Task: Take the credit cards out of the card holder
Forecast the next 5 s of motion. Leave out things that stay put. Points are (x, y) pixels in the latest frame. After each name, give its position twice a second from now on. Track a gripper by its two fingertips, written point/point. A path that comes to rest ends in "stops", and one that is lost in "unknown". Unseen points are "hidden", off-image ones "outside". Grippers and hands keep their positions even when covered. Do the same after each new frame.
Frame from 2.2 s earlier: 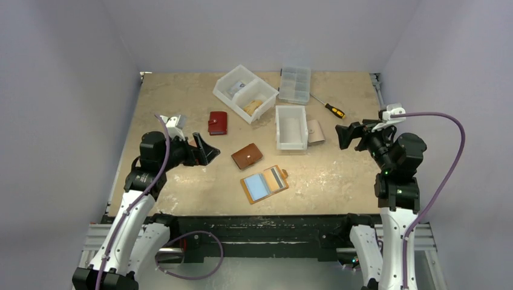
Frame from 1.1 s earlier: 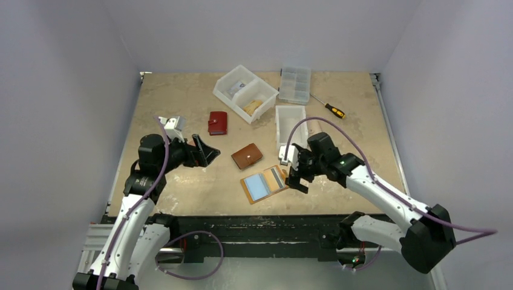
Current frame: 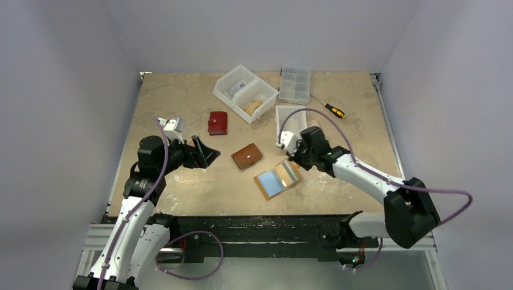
orange card holder with blue sleeves: (277, 179) (342, 159) (348, 158) stops
beige card holder: (315, 132) (315, 132) (315, 132) (315, 132) (315, 133) (318, 144) (311, 163) (292, 179) (278, 182) (277, 187) (277, 187)
left gripper: (220, 153)/(196, 135) (221, 154)/(196, 136) (221, 154)/(196, 136) (221, 154)/(196, 136) (221, 154)/(196, 136) (223, 156)/(198, 138) (239, 171)/(215, 151) (263, 193)/(241, 171) (271, 193)/(255, 173) (273, 188)/(261, 169) (281, 189)/(273, 176)
right gripper: (299, 166)/(291, 159) (357, 147)/(351, 140) (336, 142)/(332, 122) (318, 139)/(322, 116) (317, 138)/(322, 125) (324, 148)/(327, 144) (320, 164)/(320, 160) (302, 176)/(300, 172) (294, 174)/(286, 174) (303, 170)/(285, 175) (313, 168)/(294, 171)

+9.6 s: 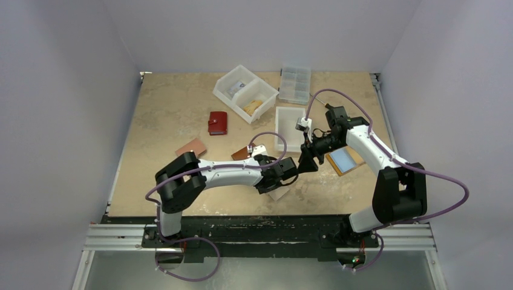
beige card holder: (277, 187) (271, 187) (269, 184) (267, 182) (266, 181) (266, 181) (266, 182) (264, 184) (263, 184) (263, 183) hidden
left gripper: (278, 185)/(273, 178) (276, 185)/(271, 178) (271, 183)/(267, 175) (264, 180)/(262, 171) (267, 182)/(265, 174) (273, 184)/(270, 176) (272, 187)/(268, 179) (267, 188)/(265, 180) stops
right gripper: (317, 170)/(297, 172) (318, 171)/(297, 175) (315, 172)/(295, 176) (311, 172)/(291, 176) stops

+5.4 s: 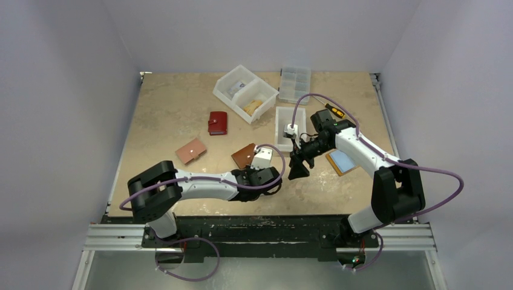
left gripper: (265, 190)/(264, 183) (261, 189)/(260, 183) (259, 189)/(258, 183) (260, 190)/(259, 184) (260, 191)/(260, 186) (260, 191)/(259, 186) (259, 182)/(257, 178) (249, 187)/(248, 183) (232, 198)/(231, 194) (243, 196)/(241, 190) (253, 196)/(251, 189)

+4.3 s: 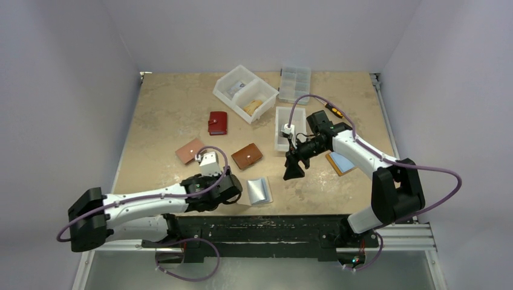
beige card holder: (252, 192) (251, 192) (251, 192) (250, 192) hidden hidden (236, 193) (236, 192) (234, 192) (235, 192) (240, 193)
left gripper: (239, 195)/(237, 191) (249, 196)/(247, 190) (259, 197)/(258, 189) (266, 197)/(265, 188) (263, 198)/(262, 189) (260, 198)/(258, 190) (243, 196)/(241, 188) (239, 195)/(238, 186) (232, 172)/(217, 156) (241, 197)/(241, 186) (250, 199)/(250, 183)
right gripper: (304, 175)/(284, 179) (304, 175)/(284, 179) (304, 175)/(284, 179) (305, 175)/(285, 179) (305, 175)/(285, 179) (305, 175)/(285, 179) (304, 177)/(284, 180) (286, 179)/(264, 182) (274, 181)/(254, 185) (260, 178)/(253, 180) (260, 174)/(254, 176)

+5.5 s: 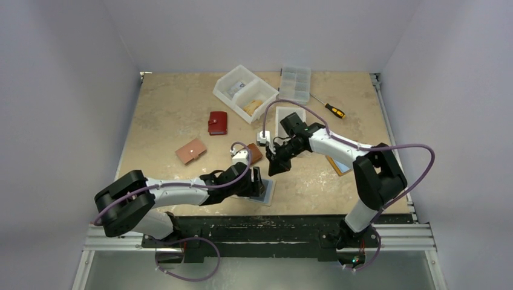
left gripper: (263, 192)/(257, 169) (260, 195)/(253, 173) (259, 195)/(251, 174) (261, 194)/(252, 172) (261, 194)/(251, 174) (261, 196)/(251, 176) (261, 198)/(252, 178) (262, 203)/(259, 183) (261, 203)/(260, 184) (262, 204)/(264, 183) (263, 203)/(267, 182)
right gripper: (273, 174)/(269, 175) (274, 180)/(270, 182) (270, 183)/(266, 184) (269, 184)/(265, 186) (270, 182)/(266, 184) (270, 183)/(266, 185) (269, 184)/(265, 186) (269, 186)/(264, 187) (286, 173)/(271, 178) (305, 168)/(284, 166) (313, 174)/(293, 170)

